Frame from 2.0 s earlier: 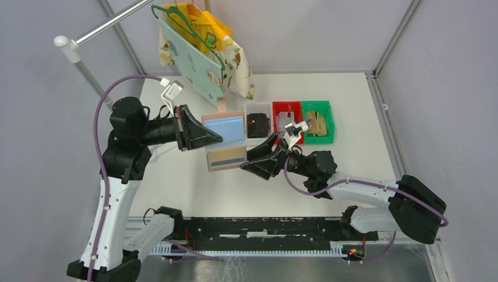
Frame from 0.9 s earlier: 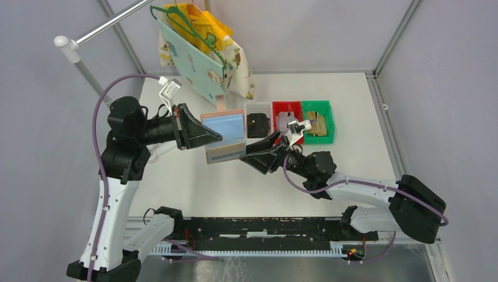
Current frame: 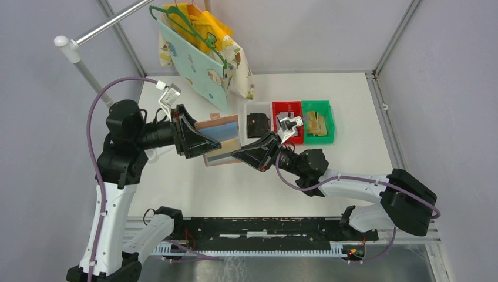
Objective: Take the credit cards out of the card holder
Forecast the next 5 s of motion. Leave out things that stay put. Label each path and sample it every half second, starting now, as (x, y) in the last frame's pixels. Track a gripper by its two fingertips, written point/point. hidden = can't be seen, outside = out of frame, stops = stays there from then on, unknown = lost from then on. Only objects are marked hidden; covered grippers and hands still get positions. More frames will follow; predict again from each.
pink card holder with blue sleeves: (219, 140) (215, 143) (214, 138) (216, 151) hidden hidden (228, 140) (214, 133) (199, 129) (200, 134) (198, 140)
gold credit card: (223, 151) (222, 158) (219, 152) (223, 162) hidden hidden hidden hidden (209, 136) (211, 143) (209, 151)
robot's left gripper: (218, 136)/(221, 145) (213, 143)/(219, 156) (196, 126)/(209, 136) (199, 131)/(214, 137) (205, 142)/(220, 153) (208, 145)/(221, 158) (204, 144)/(219, 159) (195, 142)/(213, 155) (192, 139)/(210, 145) (181, 131)/(201, 134) (187, 128)/(204, 134)
robot's right gripper: (232, 151)/(232, 151) (231, 153)/(231, 152) (226, 146)/(226, 146) (237, 160)/(237, 160) (255, 152)/(256, 152) (239, 140)/(240, 139) (248, 143)/(250, 143) (227, 134)/(229, 133) (213, 135)/(215, 134) (217, 140)/(218, 139) (215, 147)/(216, 147)

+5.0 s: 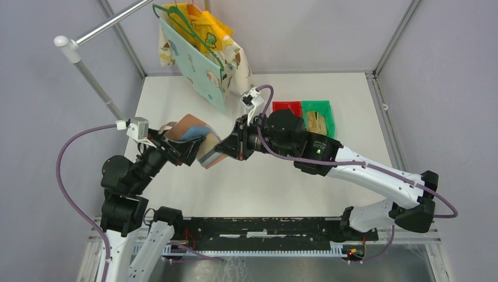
pink card holder with blue sleeves: (198, 140) (203, 142) (204, 138) (208, 134) (211, 135) stops
gold credit card: (209, 151) (212, 152) (213, 151) (217, 147) (219, 149) stops
robot's left gripper: (187, 128)/(203, 134) (200, 132)/(203, 134) (201, 131)/(201, 131) (208, 124)/(208, 124) (214, 129)/(214, 129) (215, 130)/(215, 130) (215, 128)/(215, 128) stops
robot's right gripper: (215, 147)/(216, 146) (223, 147)/(224, 146) (222, 148)/(223, 147) (229, 161)/(229, 156) (236, 158)/(236, 151) (240, 162)/(239, 154) (240, 160)/(239, 153) (241, 152)/(240, 147) (243, 158)/(241, 151) (246, 158)/(243, 151) (243, 153)/(242, 149)

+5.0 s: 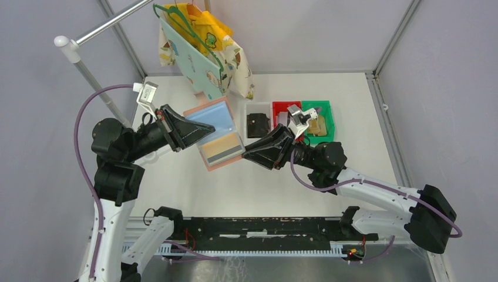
pink card holder with blue sleeves: (214, 133) (213, 132) (211, 130) (210, 128) (210, 125) (214, 128) (212, 131) (203, 136) (206, 141) (212, 143) (219, 149)
gold credit card: (222, 149) (220, 146) (218, 144) (218, 142) (218, 139) (221, 142) (222, 144) (212, 140) (212, 142) (205, 143) (210, 148)
robot's left gripper: (214, 126)/(214, 126) (214, 126)/(214, 126) (213, 125)/(213, 125) (213, 123)/(213, 123) (213, 122)/(213, 122) (213, 125)/(213, 125) (209, 128)/(216, 138) (199, 134)/(212, 153) (200, 135)/(212, 152) (203, 136)/(206, 139) (210, 143)/(213, 147)
robot's right gripper: (243, 153)/(241, 149) (239, 150)/(238, 146) (234, 149)/(232, 144) (231, 145)/(230, 141) (229, 141)/(227, 135) (229, 141)/(228, 139) (227, 136)/(227, 135) (217, 129)/(218, 129) (215, 138)/(216, 137) (222, 140)/(223, 139) (232, 145)/(233, 144)

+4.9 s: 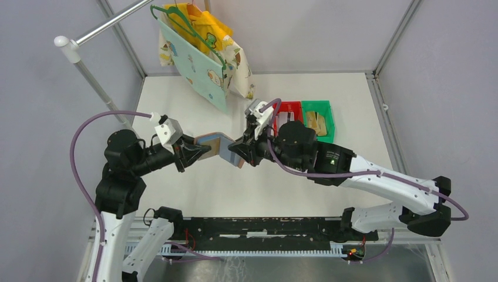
pink card holder with blue sleeves: (219, 149) (223, 151) (223, 153) (223, 155) (222, 154) (219, 148) (218, 141) (219, 138) (222, 140) stops
gold credit card: (209, 148) (212, 150) (212, 154) (213, 157) (213, 156) (212, 150) (213, 144) (216, 142) (219, 143) (221, 145) (230, 145)
robot's left gripper: (209, 142)/(211, 146) (210, 143)/(211, 146) (214, 144)/(217, 151) (218, 151)/(218, 154) (216, 150)/(217, 153) (214, 141)/(215, 143) (210, 129)/(212, 130) (216, 130)/(217, 131) stops
robot's right gripper: (230, 144)/(231, 143) (234, 149)/(234, 148) (232, 155)/(233, 154) (236, 155)/(236, 154) (237, 154)/(237, 150) (253, 137)/(257, 119) (234, 158)/(236, 147) (226, 153)/(224, 146) (225, 150)/(223, 148) (226, 148)/(226, 148) (232, 151)/(232, 151)

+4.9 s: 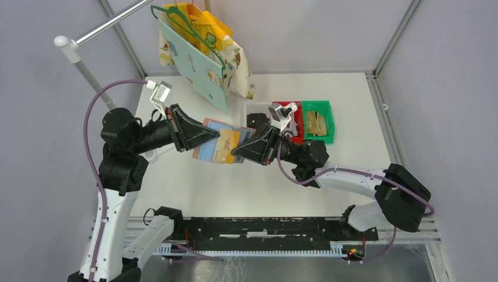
pink card holder with blue sleeves: (223, 141) (217, 137) (217, 137) (217, 137) (217, 138) (216, 140) (216, 142) (215, 144) (215, 146) (215, 148) (214, 151)
gold credit card: (226, 146) (253, 136) (277, 116) (302, 118) (318, 120) stops
robot's left gripper: (218, 131)/(219, 132) (214, 126)/(215, 128) (213, 127)/(214, 128) (213, 127)/(214, 128) (213, 127)/(214, 128) (213, 127)/(215, 128) (213, 126)/(214, 128) (214, 118)/(215, 120) (215, 123)/(215, 125) (215, 124)/(215, 126) (207, 120)/(214, 135)
robot's right gripper: (231, 151)/(231, 151) (257, 140)/(257, 140) (287, 117)/(287, 117) (322, 123)/(322, 123) (318, 119)/(318, 119) (314, 120)/(315, 120) (310, 108)/(325, 108) (267, 134)/(270, 121) (248, 158)/(243, 141) (242, 148)/(242, 147) (246, 150)/(246, 150)

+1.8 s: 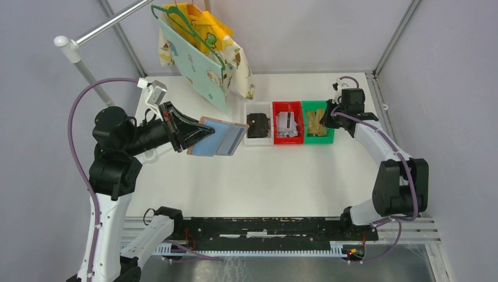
pink card holder with blue sleeves: (217, 137) (217, 139) (216, 141) (216, 143) (215, 146) (215, 148) (214, 150) (214, 152) (213, 154) (213, 156) (212, 158)
robot's left gripper: (213, 126)/(214, 128) (213, 126)/(215, 128) (213, 127)/(214, 129) (213, 121)/(214, 123) (215, 121)/(215, 123) (215, 125)/(215, 127) (208, 119)/(214, 130) (201, 115)/(209, 138) (210, 133)/(216, 153) (208, 146)/(213, 166) (210, 141)/(215, 164)
robot's right gripper: (321, 122)/(321, 122) (314, 123)/(314, 123) (314, 118)/(323, 119) (283, 112)/(295, 106) (259, 156)/(254, 136) (242, 151)/(239, 143) (247, 151)/(247, 151) (245, 154)/(245, 154) (228, 169)/(228, 169) (230, 172)/(230, 172) (231, 167)/(231, 167)

